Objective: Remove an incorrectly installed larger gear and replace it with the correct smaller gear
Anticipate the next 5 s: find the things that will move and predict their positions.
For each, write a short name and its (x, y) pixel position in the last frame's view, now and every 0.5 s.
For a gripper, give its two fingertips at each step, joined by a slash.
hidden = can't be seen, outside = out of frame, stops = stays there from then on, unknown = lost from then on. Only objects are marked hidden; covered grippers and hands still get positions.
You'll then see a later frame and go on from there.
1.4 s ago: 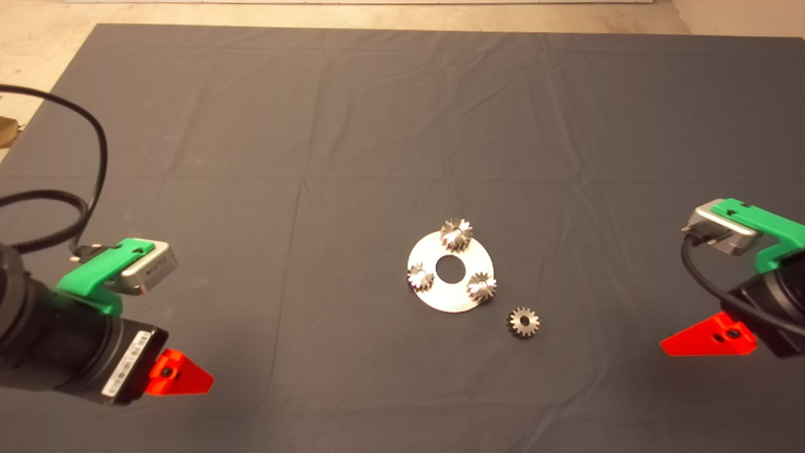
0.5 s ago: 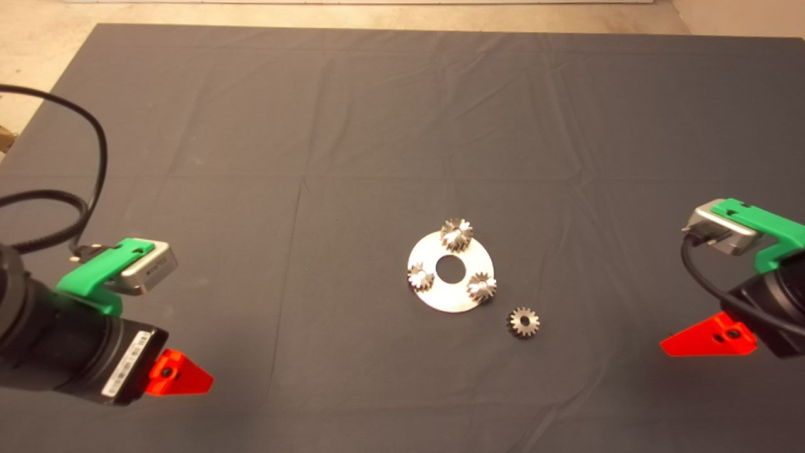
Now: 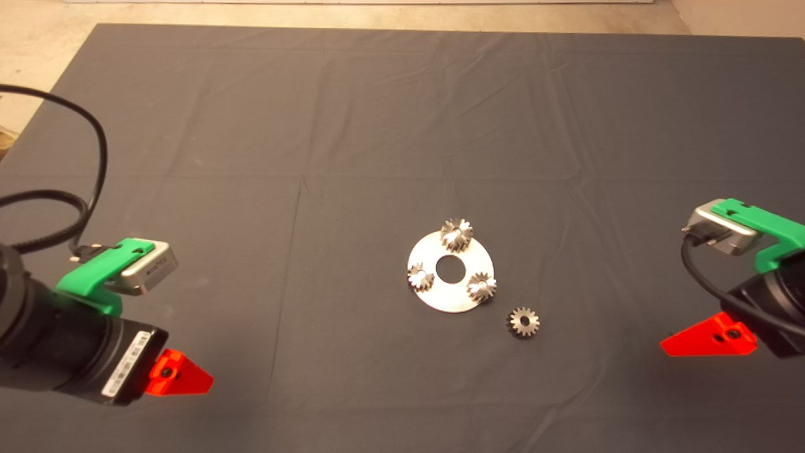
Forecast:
robot's left gripper: (131, 365)/(211, 382) (131, 365)/(211, 382) (131, 365)/(211, 382) (131, 365)/(211, 382) (131, 365)/(211, 383) (128, 366)/(208, 382) (116, 371)/(197, 384) stops
robot's right gripper: (675, 350)/(730, 318) (675, 350)/(730, 318) (675, 350)/(730, 318) (675, 350)/(730, 318) (680, 350)/(736, 318) (654, 320)/(707, 286) (549, 291)/(590, 254) (495, 280)/(531, 243) (459, 261)/(496, 227) (451, 253)/(489, 223) (438, 249)/(473, 222)

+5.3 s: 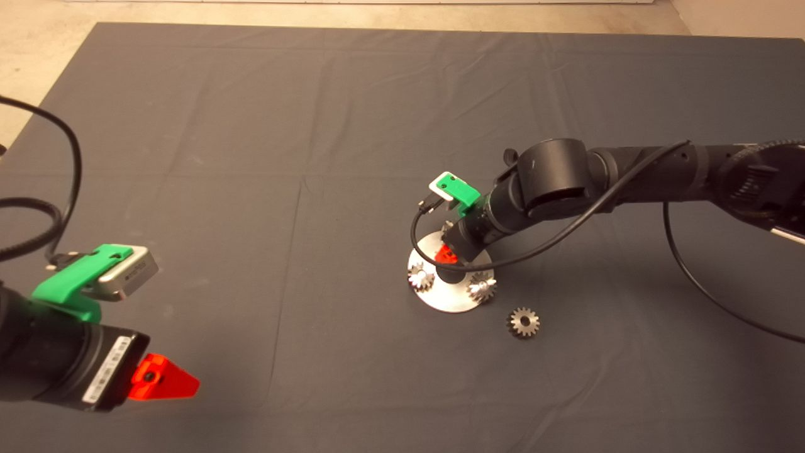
larger metal gear: (457, 234) (457, 234) (457, 234) (457, 234) (457, 234) (457, 234) (457, 234) (458, 232) (464, 224) (502, 213) (528, 225)
robot's right gripper: (439, 256)/(469, 228) (447, 244)/(472, 216) (447, 243)/(471, 217) (449, 248)/(470, 227) (451, 250)/(470, 231) (452, 249)/(468, 233) (452, 249)/(467, 234) (454, 250)/(469, 234) (460, 244)/(476, 228) (496, 228)/(513, 215) (525, 234)/(543, 222)

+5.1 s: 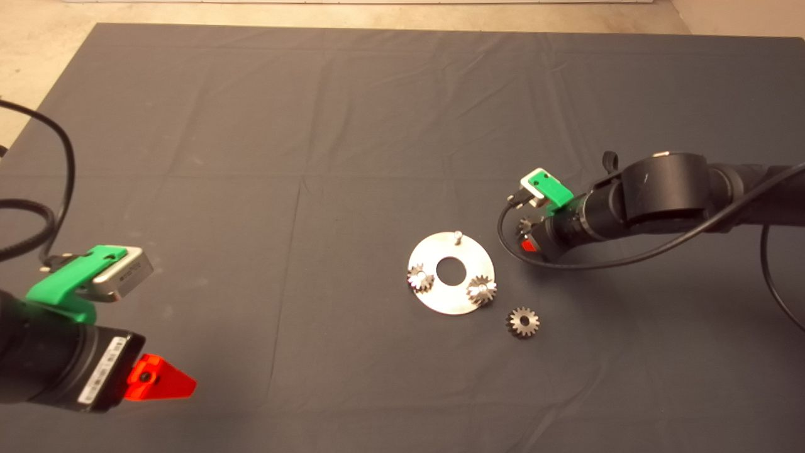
robot's right gripper: (528, 243)/(546, 231) (533, 251)/(552, 240) (536, 250)/(558, 237) (546, 248)/(573, 227) (574, 301)/(603, 268) (571, 352)/(600, 313) (564, 371)/(589, 320) (533, 359)/(560, 308) (527, 341)/(556, 292) (522, 346)/(552, 297) (520, 346)/(549, 298)

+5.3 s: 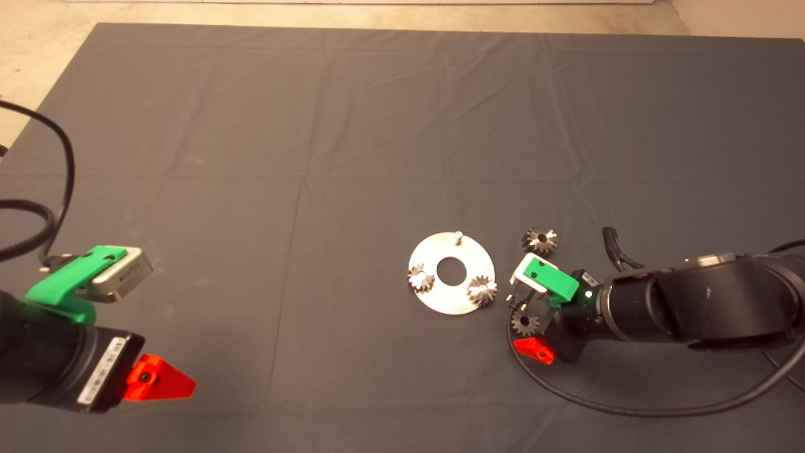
smaller metal gear: (523, 322) (523, 322) (523, 322) (523, 322) (523, 322) (523, 322) (523, 322) (523, 321) (524, 326) (541, 294) (524, 251)
robot's right gripper: (519, 344)/(549, 298) (517, 344)/(547, 299) (517, 342)/(543, 302) (511, 347)/(533, 306) (513, 345)/(534, 309) (514, 342)/(533, 311) (515, 337)/(531, 312) (517, 335)/(529, 314) (517, 334)/(529, 315) (525, 328)/(536, 307) (537, 267)/(551, 248)

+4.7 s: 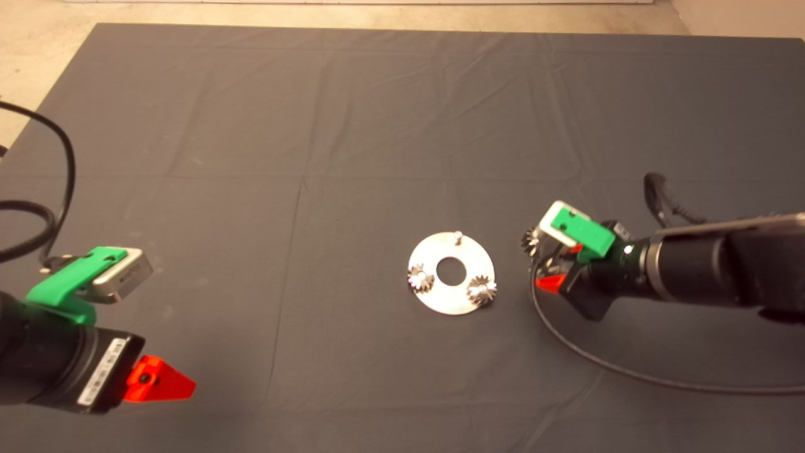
smaller metal gear: (553, 267) (498, 237) hidden hidden hidden hidden hidden hidden hidden hidden hidden
robot's right gripper: (540, 293)/(552, 273) (502, 252)/(517, 235) (448, 228)/(464, 215) (449, 236)/(465, 223) stops

